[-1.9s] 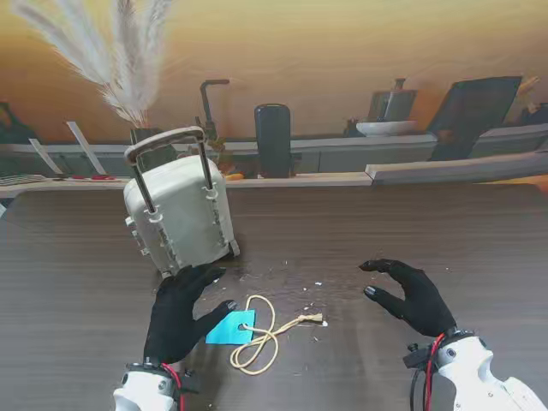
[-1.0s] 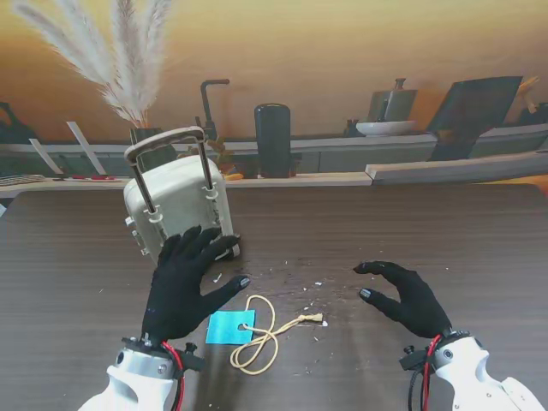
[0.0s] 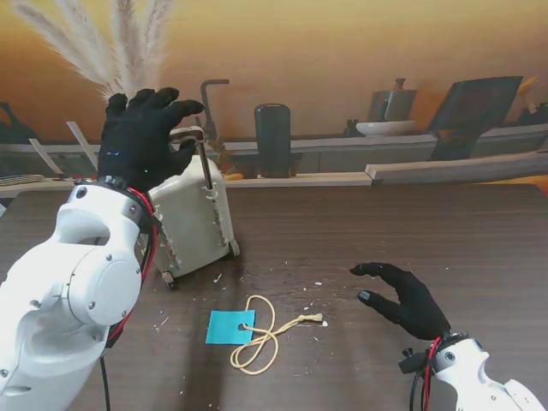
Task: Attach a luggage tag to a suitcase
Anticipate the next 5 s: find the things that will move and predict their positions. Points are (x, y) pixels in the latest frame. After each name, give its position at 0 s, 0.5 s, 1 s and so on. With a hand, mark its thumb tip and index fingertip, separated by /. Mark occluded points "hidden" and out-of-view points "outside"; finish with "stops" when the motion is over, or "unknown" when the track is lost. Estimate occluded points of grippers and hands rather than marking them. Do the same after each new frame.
small beige suitcase: (181, 209) (181, 209) (183, 211) (204, 208) (247, 193) (273, 192) (287, 194) stops
left robot hand: (193, 144)/(203, 107) (178, 153)/(190, 120) (178, 161)/(193, 129) (202, 135)/(205, 115) (239, 108)/(241, 89) (270, 122)/(277, 110) (289, 140)/(304, 121) (298, 150)/(308, 122) (297, 163)/(307, 120) (283, 165)/(293, 108) (250, 213)/(256, 158)
right robot hand: (360, 295)/(351, 271) (360, 294)/(351, 271) (361, 294)/(352, 271) (364, 292)/(355, 271) (367, 286)/(358, 267) (375, 280)/(366, 263) (388, 275)/(378, 257) (389, 274)/(380, 256) (390, 273)/(381, 255) (389, 273)/(381, 256) (380, 279)/(372, 262)

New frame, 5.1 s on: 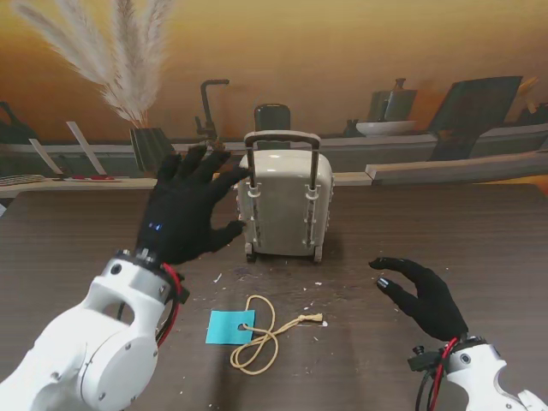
blue luggage tag with cord loop: (247, 331) (247, 331) (247, 331) (247, 331) (247, 331) (247, 331) (247, 331) (249, 331) (267, 327) (279, 316) (283, 305)
left robot hand: (243, 225)/(249, 171) (224, 277)/(228, 229) (204, 330)/(207, 288) (203, 341)/(205, 303) (202, 340)/(205, 302) (203, 341)/(206, 303) (204, 343)/(207, 307) (203, 343)/(208, 308) (202, 343)/(207, 308) (206, 337)/(210, 304) (218, 325)/(218, 289)
right robot hand: (378, 281)/(370, 264) (346, 300)/(339, 281) (313, 319)/(307, 298) (301, 324)/(293, 299) (299, 330)/(287, 305) (300, 325)/(288, 313) (297, 323)/(286, 314) (301, 325)/(291, 317) (308, 296)/(298, 289) (325, 244)/(315, 237) (337, 200)/(325, 192)

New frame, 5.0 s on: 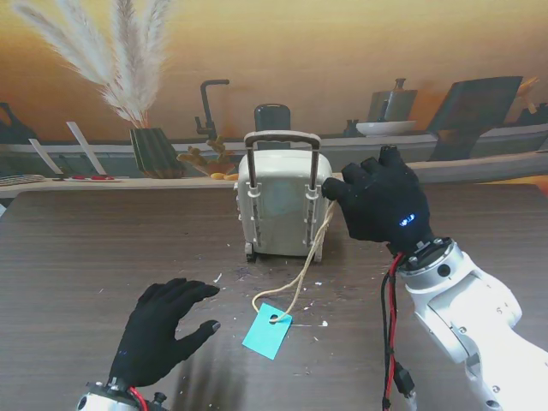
blue luggage tag with cord loop: (283, 305) (319, 296) (309, 286) (305, 286) (303, 287) (302, 287) (305, 284) (306, 272) (293, 248) (276, 217) (263, 176)
left robot hand: (218, 325)/(218, 289) (248, 321)/(251, 290) (268, 313)/(267, 279) (282, 305)/(282, 276) (291, 297)/(294, 266) (297, 291)/(301, 269) (299, 285)/(305, 277) (288, 271)/(292, 262) (268, 258)/(272, 249) (247, 233)/(251, 225) (235, 187)/(238, 178)
right robot hand: (337, 200)/(325, 192) (331, 180)/(319, 170) (321, 170)/(307, 159) (314, 172)/(299, 161) (311, 174)/(296, 162) (312, 174)/(297, 163) (319, 170)/(305, 159) (335, 153)/(322, 146) (339, 116)/(325, 109) (328, 66)/(314, 59) (315, 15)/(301, 10)

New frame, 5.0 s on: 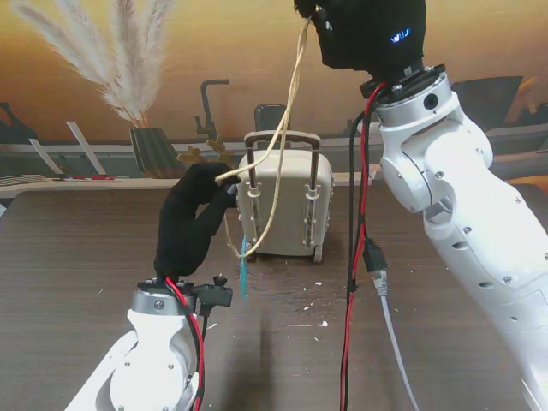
blue luggage tag with cord loop: (263, 176) (262, 163) (266, 155) (272, 170) (268, 189) (266, 195) (264, 196) (265, 193) (264, 198) stops
left robot hand: (235, 187)/(238, 178) (235, 166)/(239, 156) (243, 152)/(246, 142) (250, 161)/(254, 152) (247, 178)/(249, 169) (242, 181)/(245, 172) (240, 177)/(244, 169) (244, 170)/(248, 160) (241, 170)/(247, 159) stops
right robot hand: (315, 15)/(301, 10) (314, 12)/(302, 7) (322, 15)/(312, 11) (311, 43)/(301, 38) (303, 73)/(294, 68) (295, 91)/(286, 86) (289, 97)/(280, 92) (287, 106)/(277, 97) (289, 99)/(279, 87) (318, 124)/(312, 111) (310, 185)/(306, 173)

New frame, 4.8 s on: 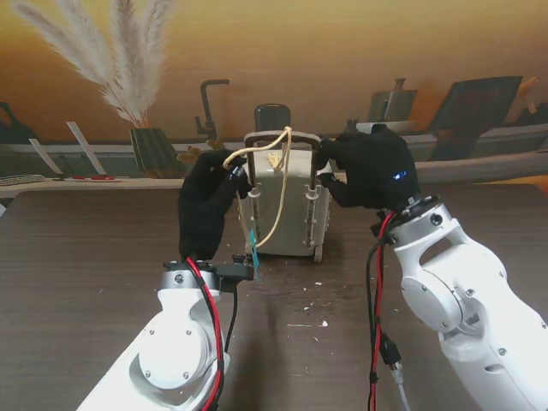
blue luggage tag with cord loop: (262, 196) (258, 199) (259, 201) (260, 202) (264, 200) (268, 199) (269, 199) (270, 201) (270, 202) stops
left robot hand: (240, 170)/(245, 160) (236, 176)/(242, 166) (237, 180)/(244, 170) (239, 181)/(246, 170) (242, 181)/(249, 170) (245, 181)/(251, 170) (248, 181)/(254, 171) (251, 183)/(258, 173) (254, 185)/(261, 174) (257, 187)/(264, 176) (260, 188)/(266, 177)
right robot hand: (319, 177)/(318, 166) (294, 200)/(284, 186) (279, 207)/(262, 191) (275, 204)/(259, 187) (280, 197)/(271, 175) (286, 190)/(284, 163) (281, 187)/(287, 159) (272, 188)/(284, 160) (269, 186)/(284, 158) (264, 182)/(281, 158) (261, 178)/(273, 159)

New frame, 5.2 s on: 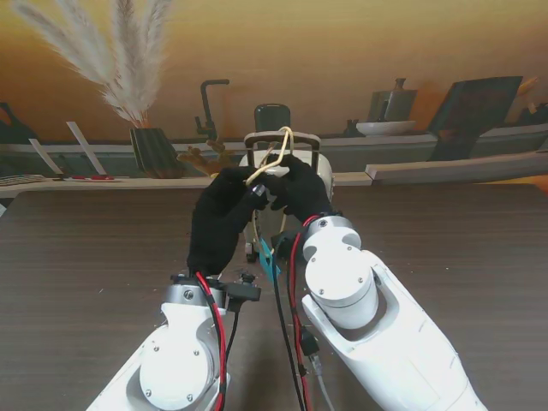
blue luggage tag with cord loop: (272, 206) (275, 205) (274, 204) (270, 202) (271, 199) (287, 216) (285, 214) (287, 215) (288, 211) (288, 205) (288, 205)
left robot hand: (261, 188)/(267, 177) (263, 188)/(269, 178) (259, 187)/(265, 177) (247, 185)/(253, 176) (245, 193)/(239, 171) (233, 205)/(221, 176) (235, 175)/(220, 141) (252, 168)/(244, 136) (265, 170)/(263, 155) (269, 167)/(267, 159) (271, 166)/(268, 159)
right robot hand: (261, 177)/(270, 159) (262, 179)/(275, 171) (267, 184)/(279, 173) (269, 182)/(285, 175) (271, 184)/(287, 175) (271, 188)/(289, 177) (271, 191)/(289, 179) (274, 193)/(291, 182) (277, 197)/(293, 185) (278, 212)/(295, 200) (277, 231)/(294, 218)

